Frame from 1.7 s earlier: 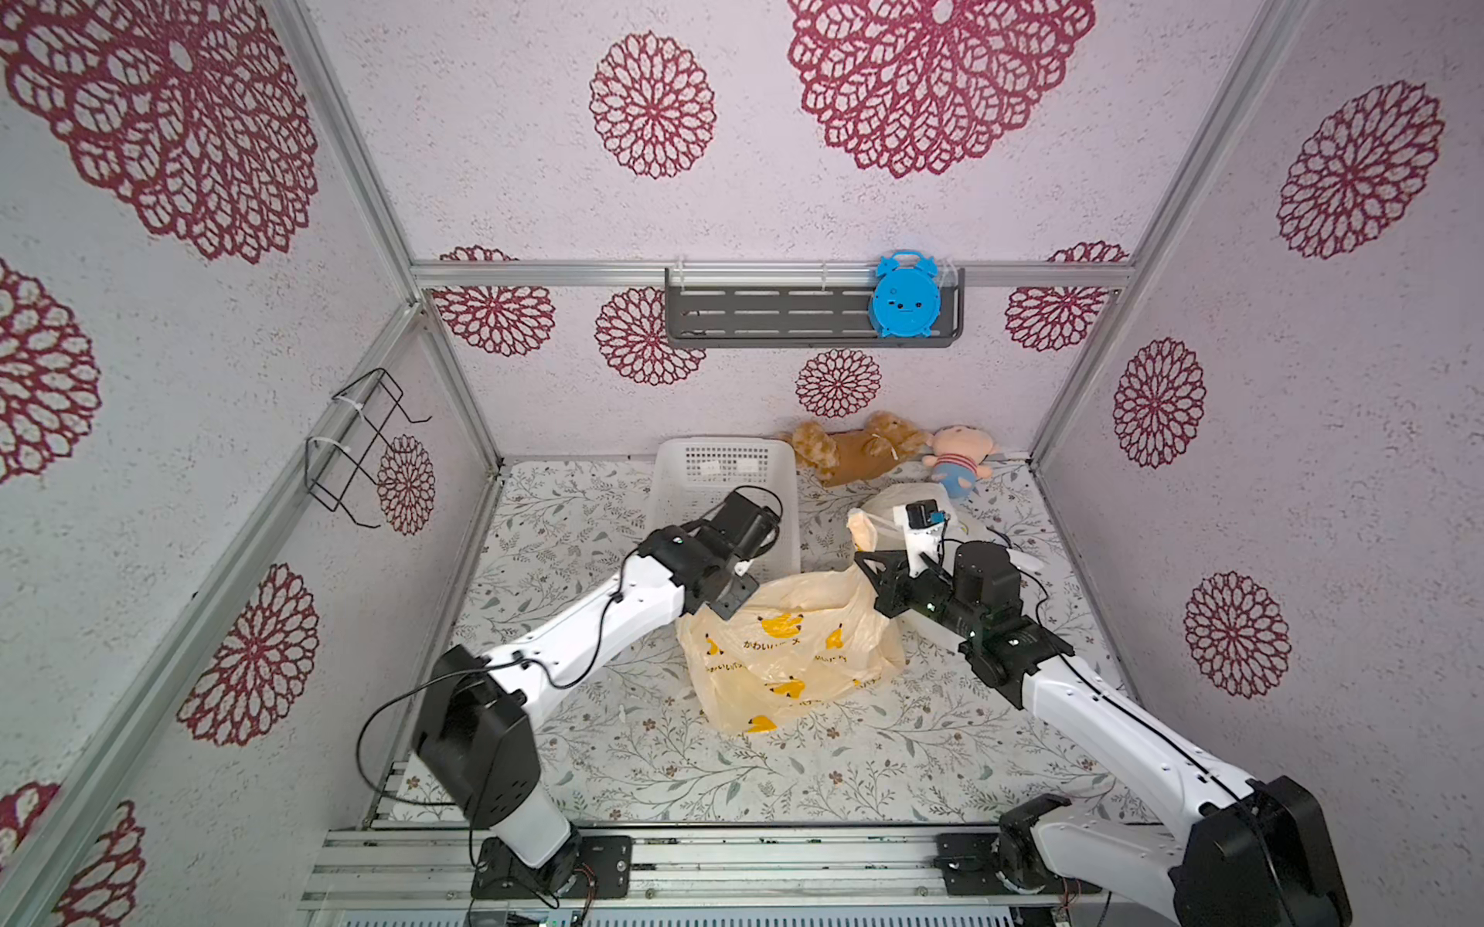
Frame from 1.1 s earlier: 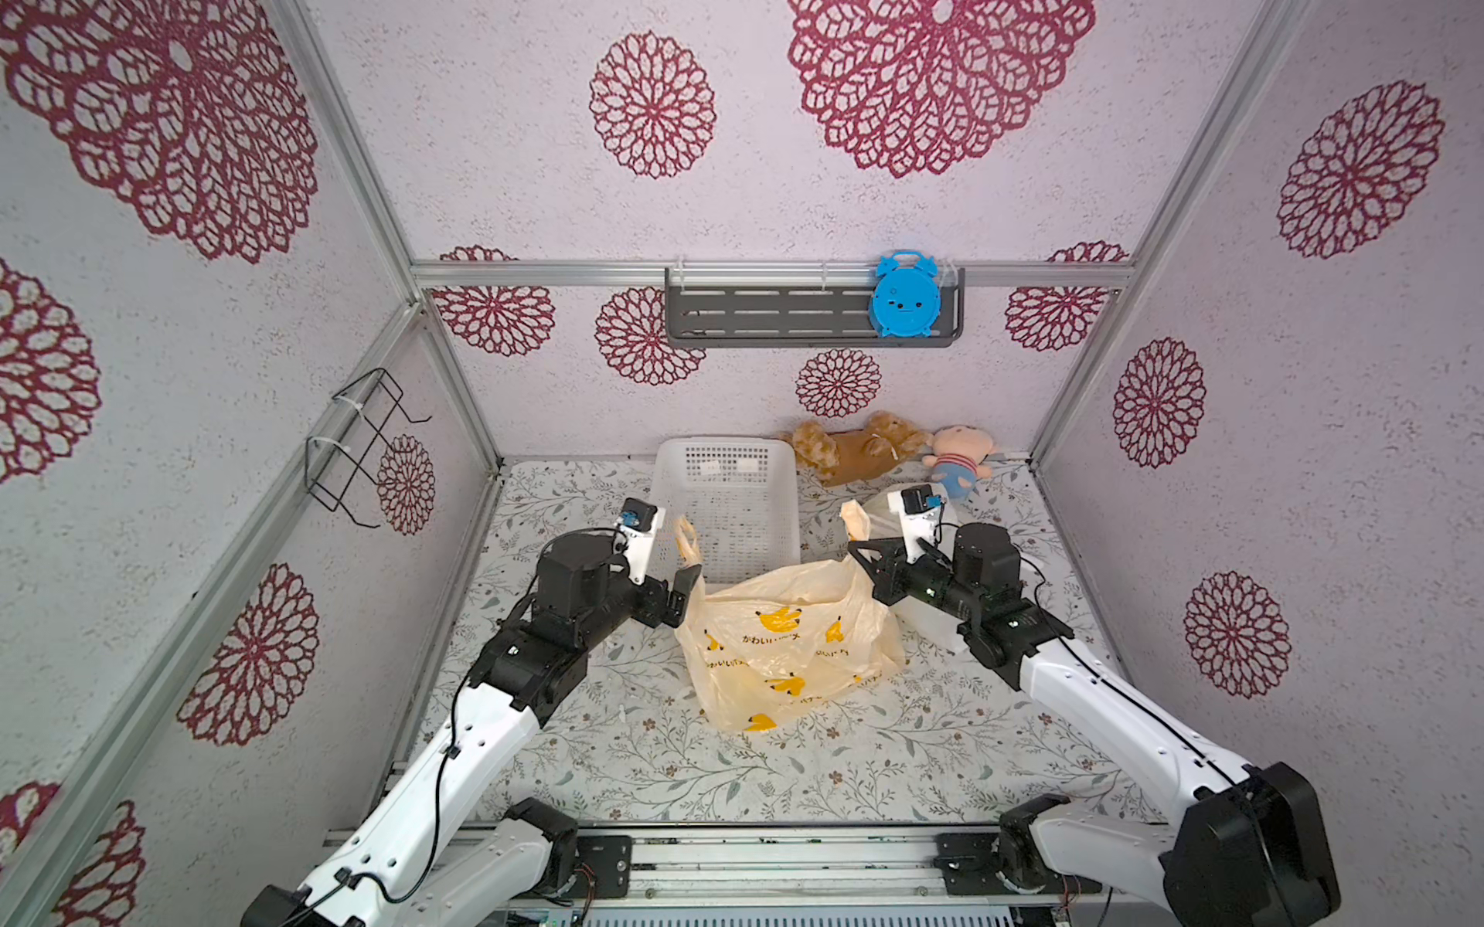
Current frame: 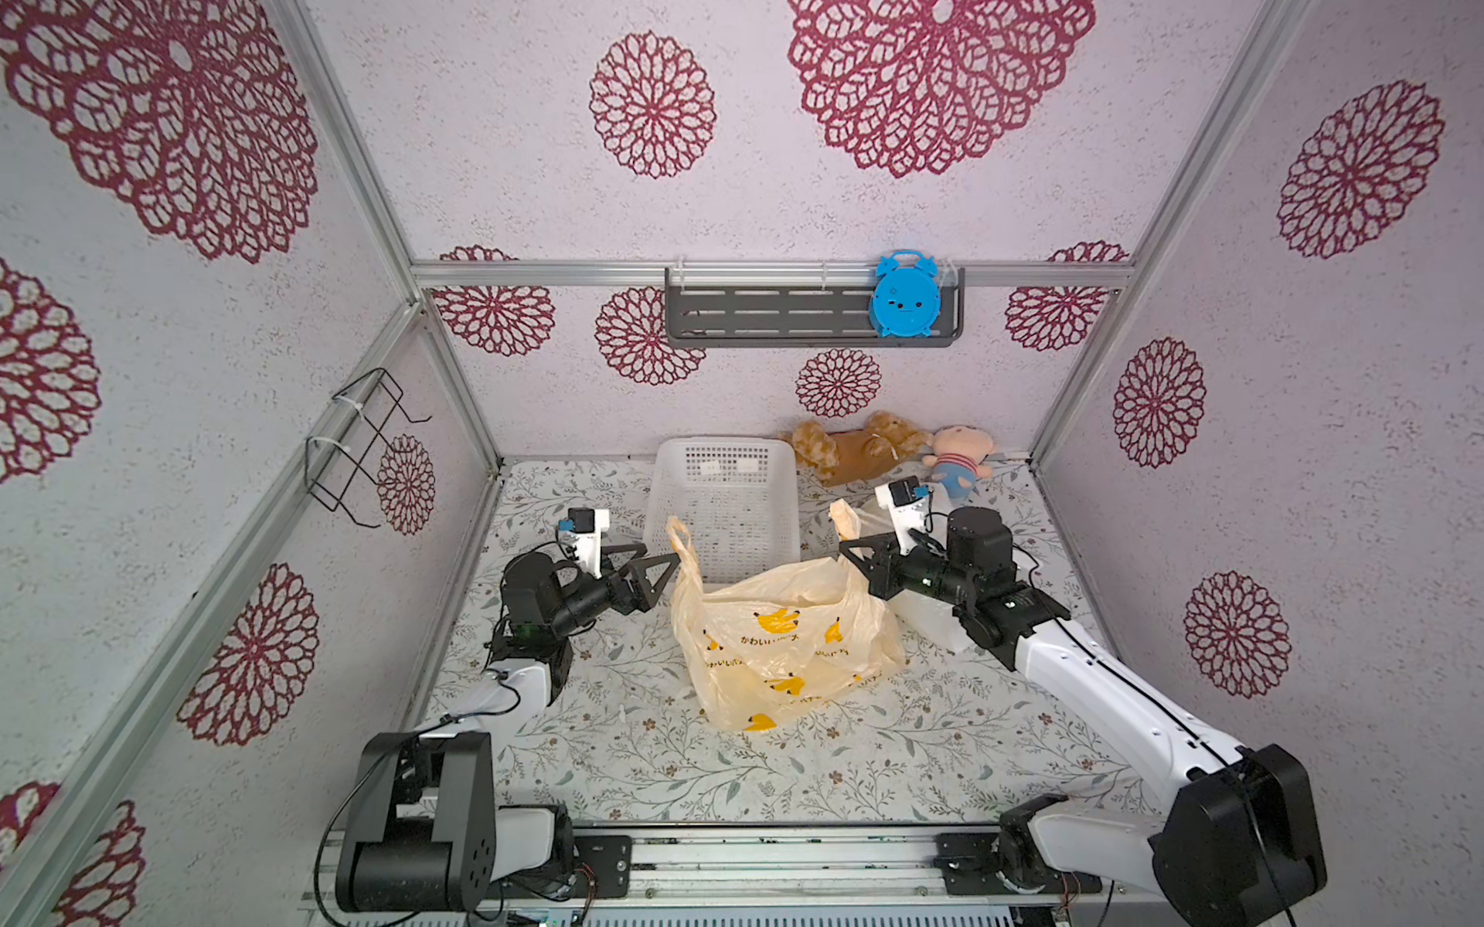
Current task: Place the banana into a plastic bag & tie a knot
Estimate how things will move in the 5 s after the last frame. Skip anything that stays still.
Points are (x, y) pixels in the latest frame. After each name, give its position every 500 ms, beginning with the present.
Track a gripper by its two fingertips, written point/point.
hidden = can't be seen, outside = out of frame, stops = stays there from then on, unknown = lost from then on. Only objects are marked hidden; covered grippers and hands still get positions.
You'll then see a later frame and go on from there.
banana-print beige plastic bag: (784, 640) (784, 640) (784, 639) (781, 619) (779, 606) (777, 644) stops
robot's left gripper: (646, 548)/(677, 559) (680, 569)/(705, 580) (694, 565)/(705, 572) (716, 524)/(718, 524) (726, 530)/(728, 531) (734, 588)/(736, 590) (763, 601)/(765, 602) (773, 612)/(774, 613) (767, 607)/(781, 629) (774, 610)/(780, 618) (770, 600)/(771, 601)
robot's right gripper: (841, 546)/(842, 545) (837, 546)/(838, 545) (836, 548)/(836, 547) (827, 536)/(827, 536) (820, 520)/(821, 519) (804, 586)/(804, 585) (787, 622)/(787, 621) (782, 616)/(782, 615) (780, 613)/(781, 612) (772, 623)/(772, 622) (791, 601)/(806, 573)

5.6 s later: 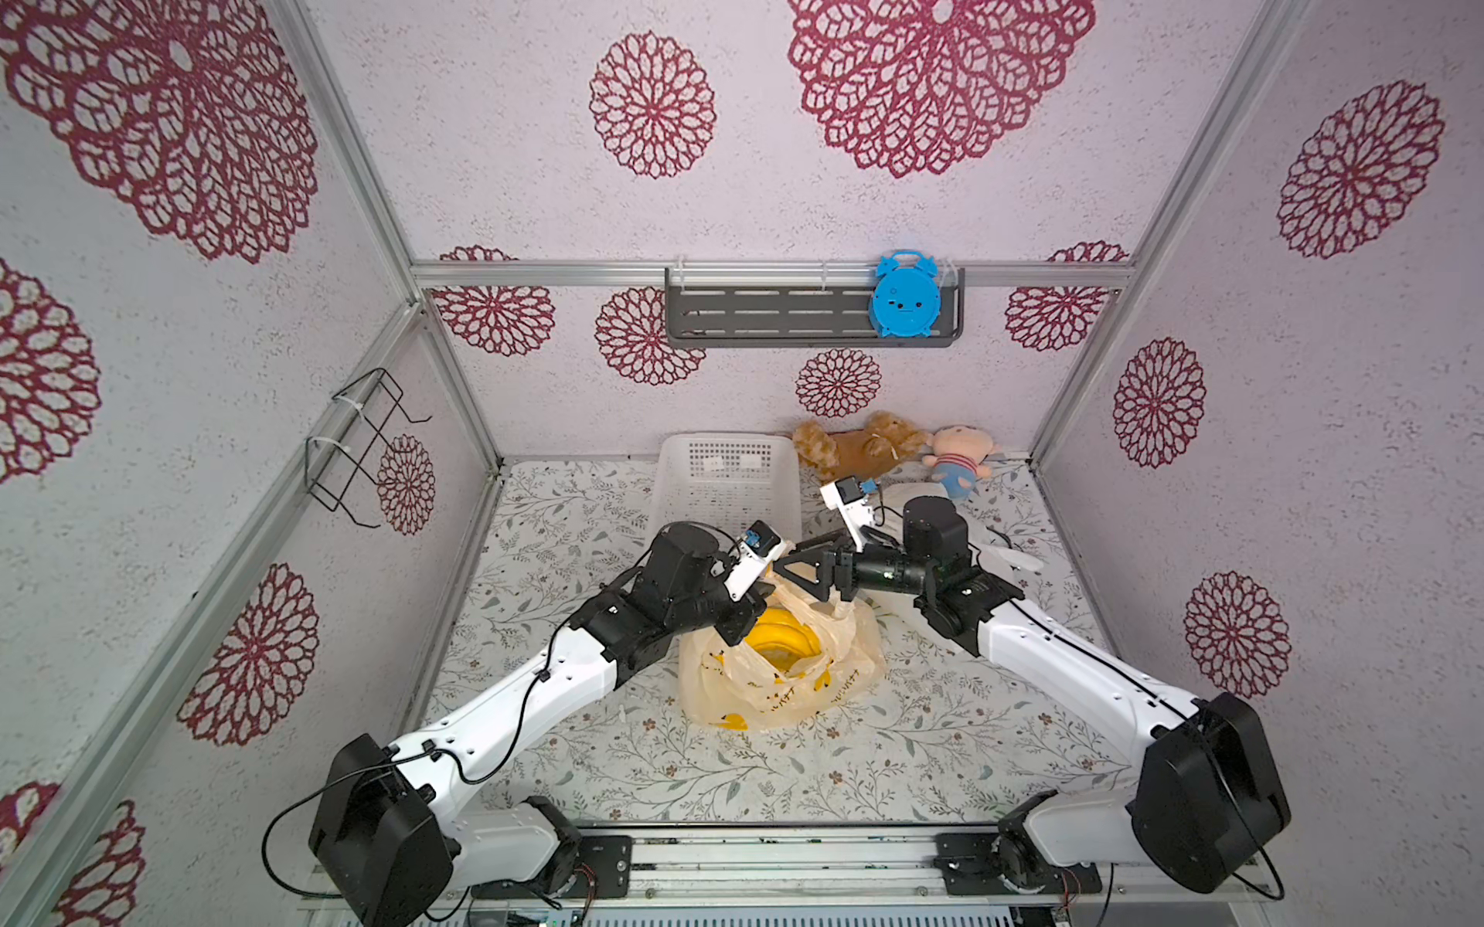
robot's right gripper: (774, 565)/(790, 551) (772, 561)/(772, 560) (782, 559)/(783, 559) (791, 555)/(791, 554) (792, 594)/(795, 585) (828, 534)/(838, 525) (778, 570)/(787, 559) (779, 595)/(786, 580) (775, 608)/(782, 588) (768, 618)/(777, 597) (760, 618)/(770, 596)

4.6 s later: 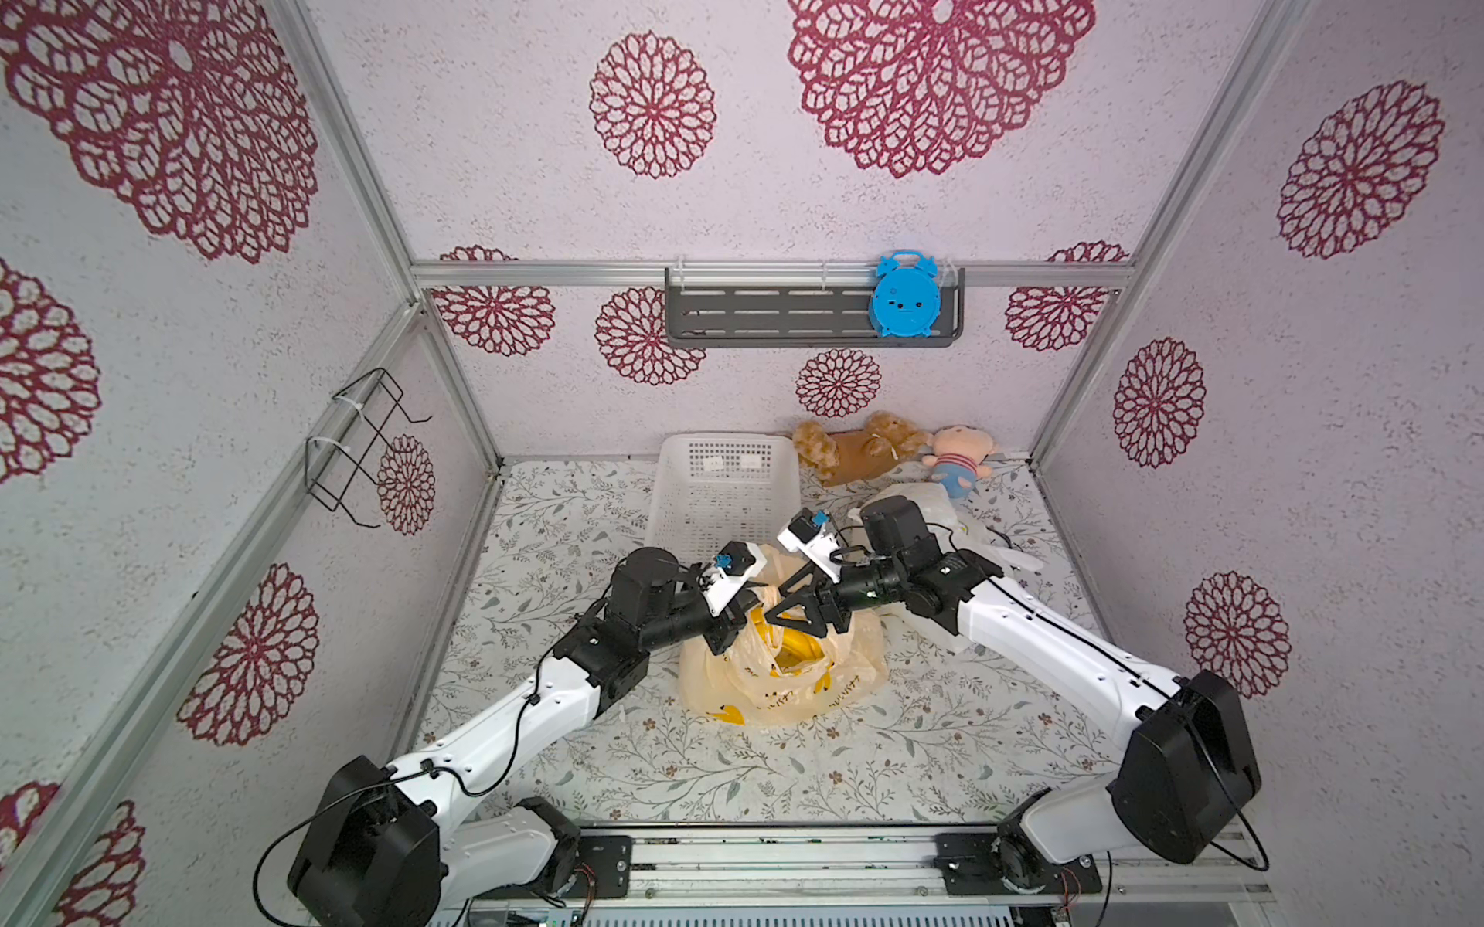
robot's left gripper: (767, 589)/(768, 591) (766, 592)/(767, 594) (764, 595)/(765, 597) (735, 570)/(761, 601) (692, 521)/(724, 536) (735, 543)/(757, 558) (753, 562)/(771, 579) (758, 575)/(773, 593) (768, 579)/(780, 600) (784, 580)/(798, 603) (780, 585)/(799, 607)
robot's right gripper: (767, 619)/(776, 597) (759, 618)/(770, 597) (762, 613)/(765, 609) (763, 607)/(764, 606) (764, 604)/(764, 603) (771, 587)/(771, 586) (772, 574)/(773, 573) (780, 570)/(780, 569) (778, 571)/(778, 569) (785, 554)/(786, 553) (800, 536)/(801, 535)

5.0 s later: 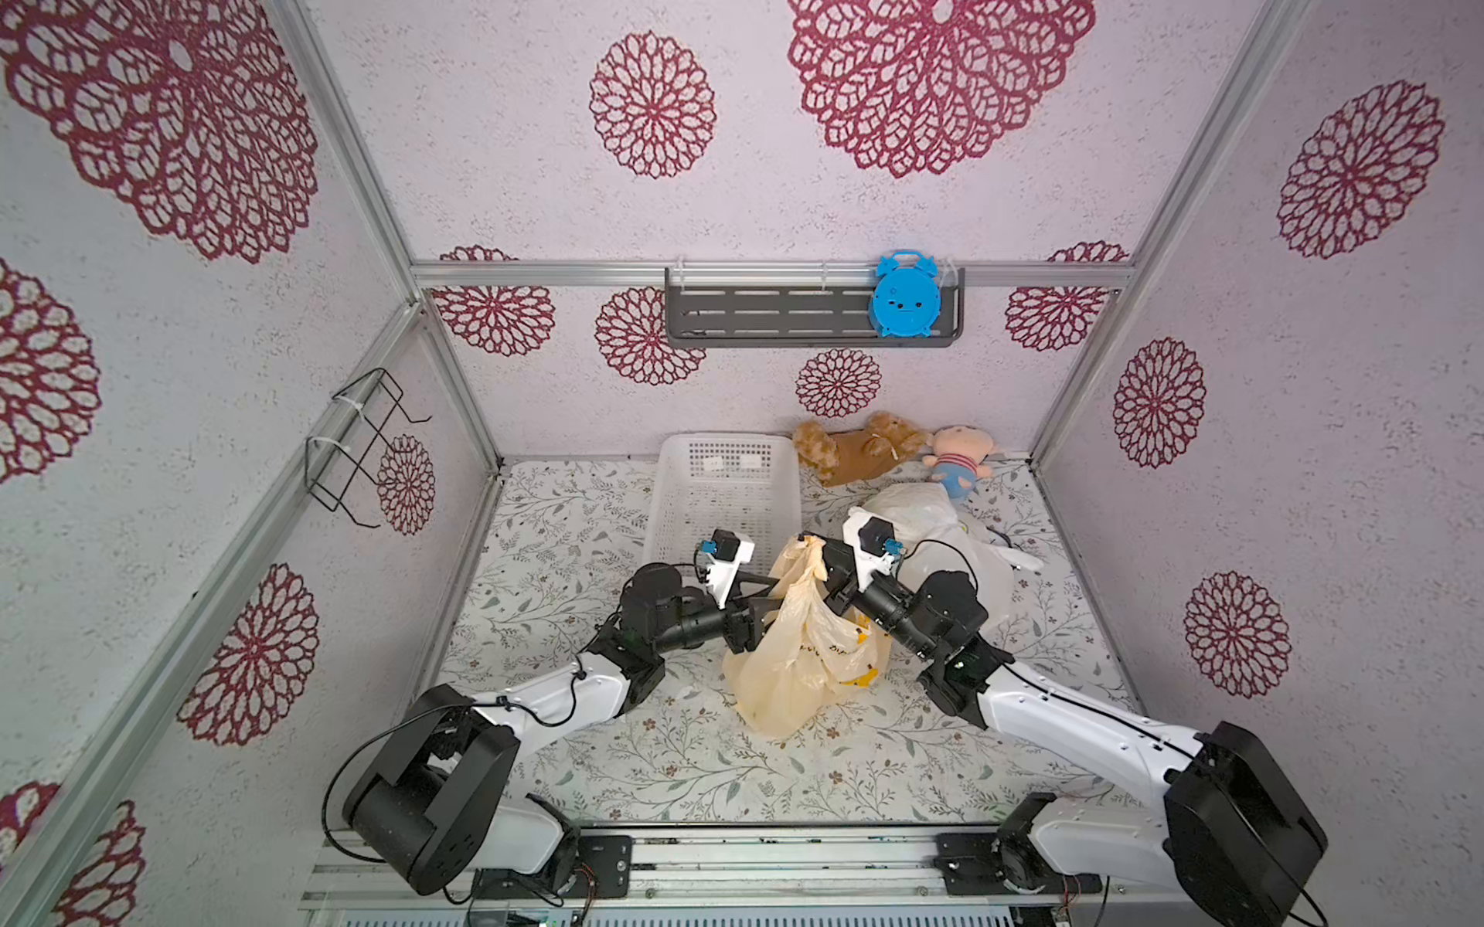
banana-print beige plastic bag: (802, 647) (793, 641) (783, 635) (778, 634) (777, 636) stops
robot's left gripper: (781, 586)/(799, 608) (776, 587)/(799, 608) (735, 576)/(775, 603) (684, 581)/(733, 600) (713, 567)/(739, 572) (737, 558)/(748, 554) (746, 556)/(756, 549) (754, 546)/(757, 542) (749, 553)/(754, 551) (748, 556)/(749, 556) (745, 565)/(746, 565)
robot's right gripper: (800, 537)/(801, 536) (777, 541)/(777, 540) (772, 534)/(773, 533) (767, 532)/(768, 531) (763, 536)/(763, 536) (762, 537)/(762, 537) (761, 539)/(761, 538) (760, 539)/(760, 538) (759, 540)/(759, 539) (757, 543)/(757, 542) (754, 554)/(757, 549)

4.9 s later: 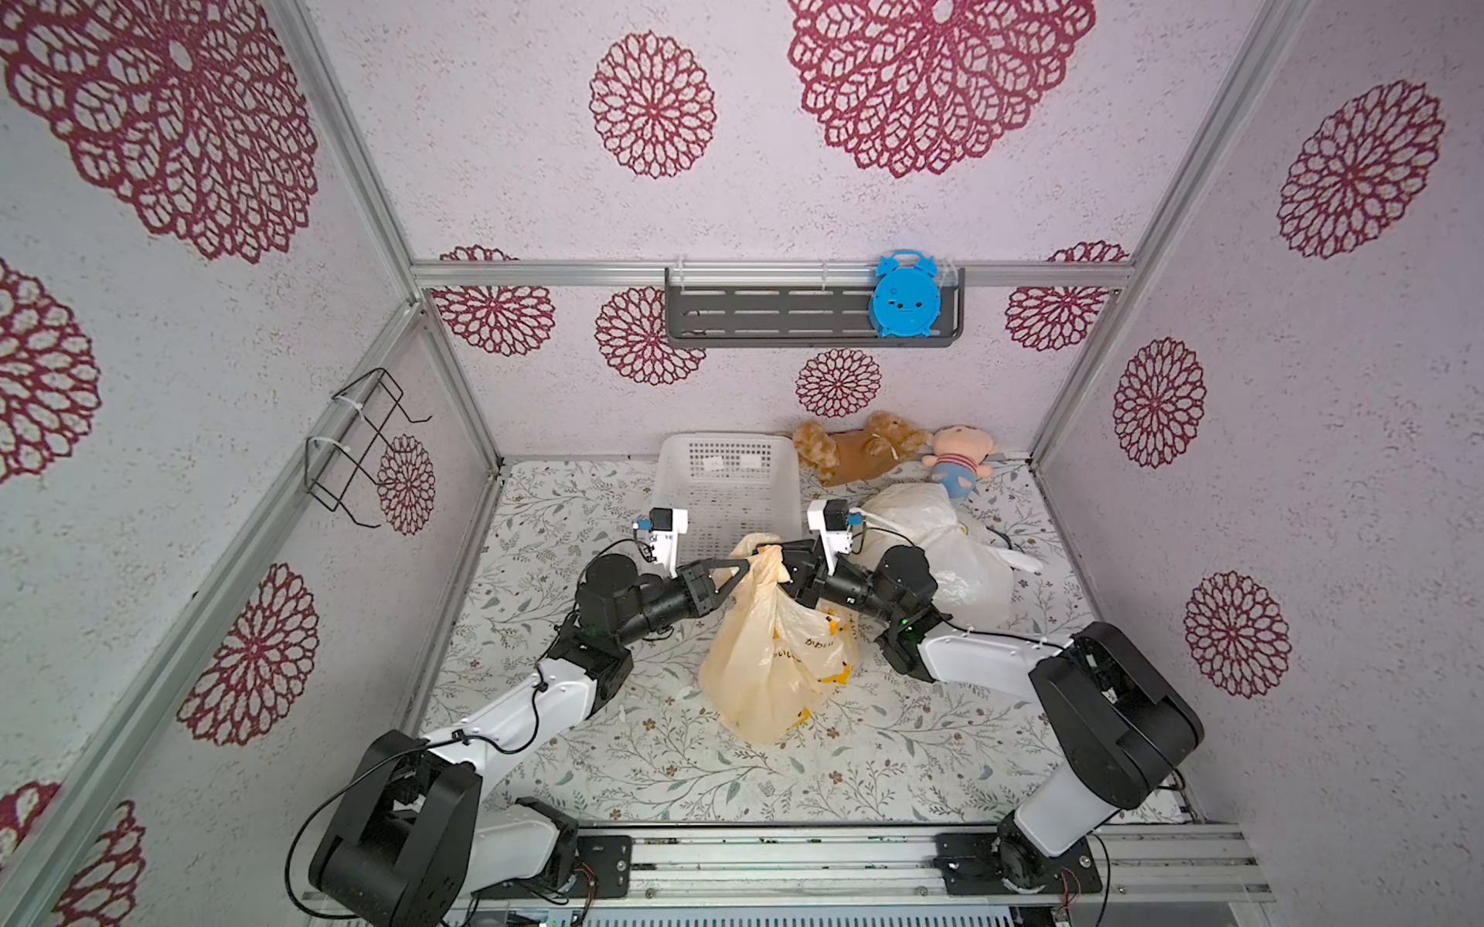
banana-print beige plastic bag: (772, 644) (772, 646) (774, 645) (774, 646) (774, 647) (785, 641) (799, 633) (812, 626) (811, 629) stops
robot's left gripper: (745, 564)/(746, 564) (746, 568)/(747, 567) (747, 568)/(748, 568) (747, 569)/(748, 569) (747, 569)/(748, 569) (748, 570)/(749, 570) (716, 526)/(717, 526) (684, 572)/(685, 572) (680, 536)/(682, 535) (693, 601)/(694, 600) (639, 551)/(661, 539)
robot's right gripper: (754, 553)/(757, 549) (767, 566)/(774, 554) (790, 588)/(802, 571) (777, 609)/(789, 588) (768, 597)/(779, 579) (769, 582)/(769, 581) (833, 547)/(834, 546) (908, 578)/(909, 578) (914, 545)/(915, 545) (907, 615)/(908, 616) (933, 567)/(959, 573)

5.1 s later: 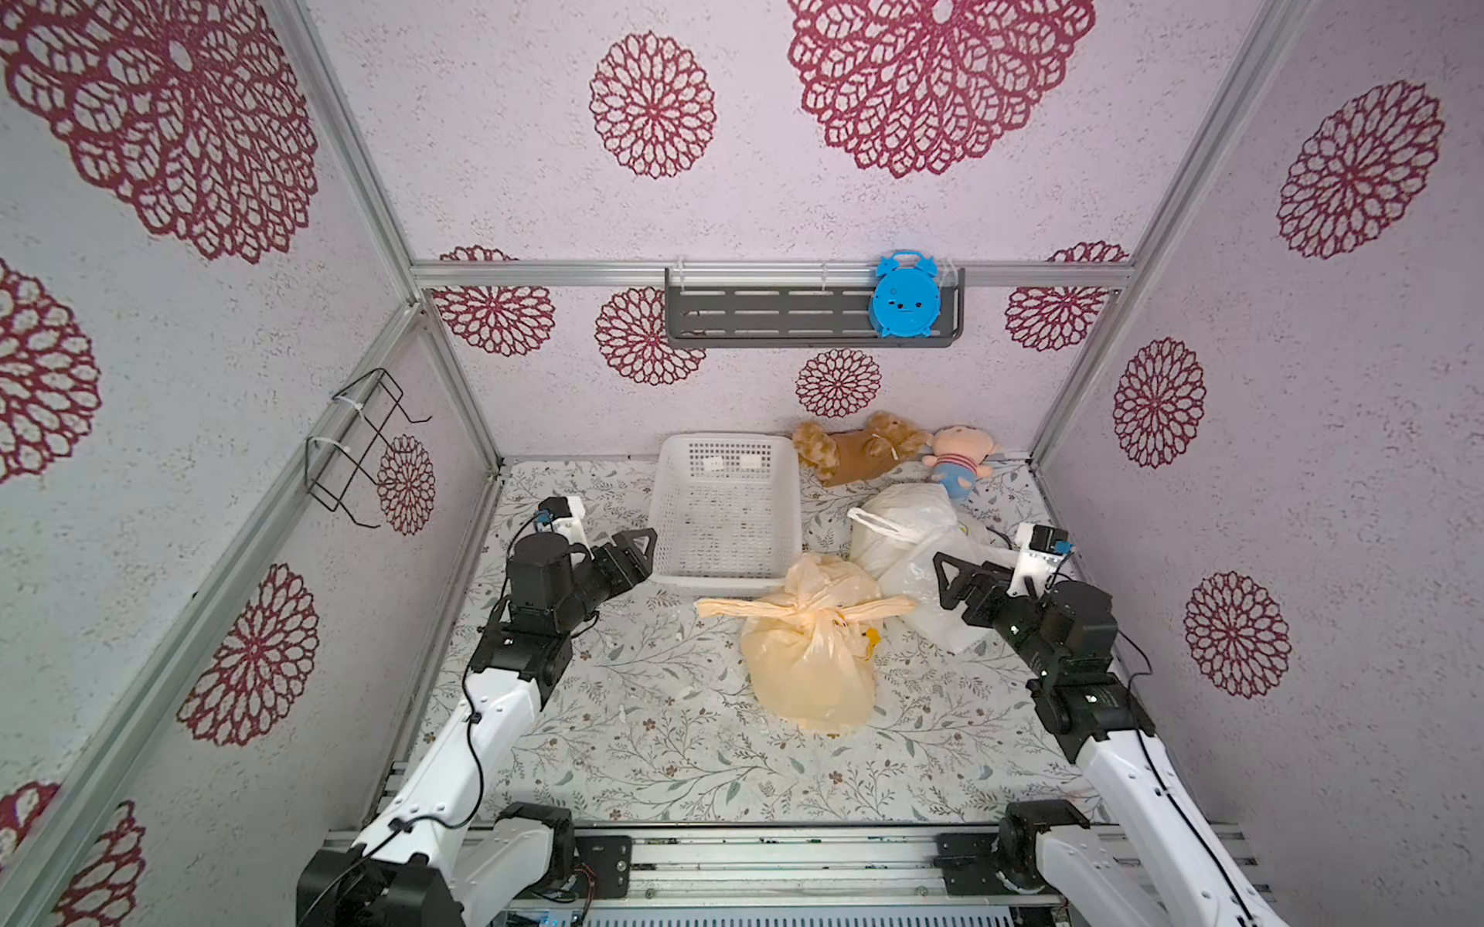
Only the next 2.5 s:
robot's left gripper: (623, 550)/(654, 534) (538, 573)/(593, 548) (537, 590)/(596, 569) (508, 571)/(566, 551) (510, 590)/(567, 575) (512, 578)/(569, 565)
robot's right gripper: (937, 557)/(981, 566) (988, 562)/(1050, 574) (977, 586)/(1039, 603) (992, 590)/(1051, 612) (972, 585)/(1030, 599) (964, 582)/(1023, 593)

